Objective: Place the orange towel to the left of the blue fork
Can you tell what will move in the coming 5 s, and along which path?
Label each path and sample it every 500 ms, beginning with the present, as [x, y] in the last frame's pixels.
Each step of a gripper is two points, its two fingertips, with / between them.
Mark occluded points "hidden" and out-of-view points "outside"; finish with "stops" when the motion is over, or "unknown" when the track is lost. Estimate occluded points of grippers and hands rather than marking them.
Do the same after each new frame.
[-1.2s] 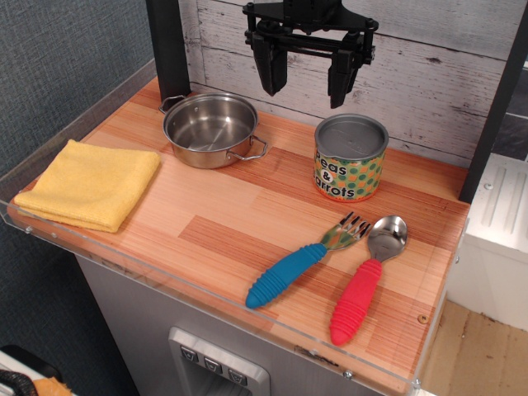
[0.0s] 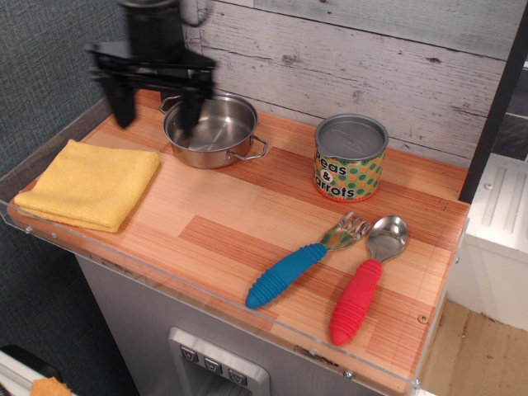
folded yellow-orange towel: [89, 185] [89, 185] [90, 186] [92, 188] [95, 190] [104, 194] [144, 207] [182, 223] [213, 240] stops
black two-finger robot gripper: [124, 127]/[187, 136] [92, 143]/[126, 148] [74, 158]/[91, 160] [79, 171]/[93, 174] [84, 185]/[95, 187] [95, 198]/[104, 200] [134, 210]/[144, 213] [171, 225]/[180, 228] [202, 233]/[211, 237] [197, 226]/[207, 230] [192, 219]/[202, 223]

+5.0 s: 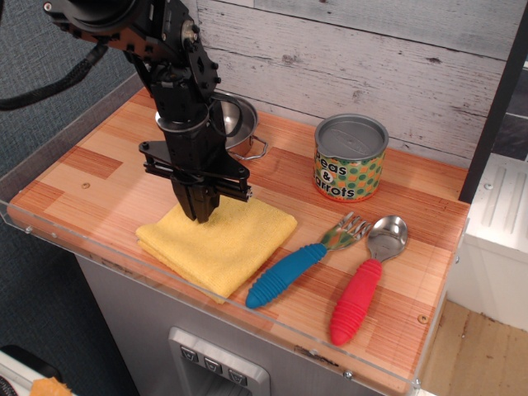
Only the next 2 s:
folded yellow-orange towel: [216, 240] [216, 239] [210, 233] [207, 231] [206, 232]
black two-finger robot gripper: [192, 219]/[202, 223] [192, 225]/[201, 228] [186, 223]/[196, 226] [179, 209]/[195, 212] [170, 181]/[208, 188]

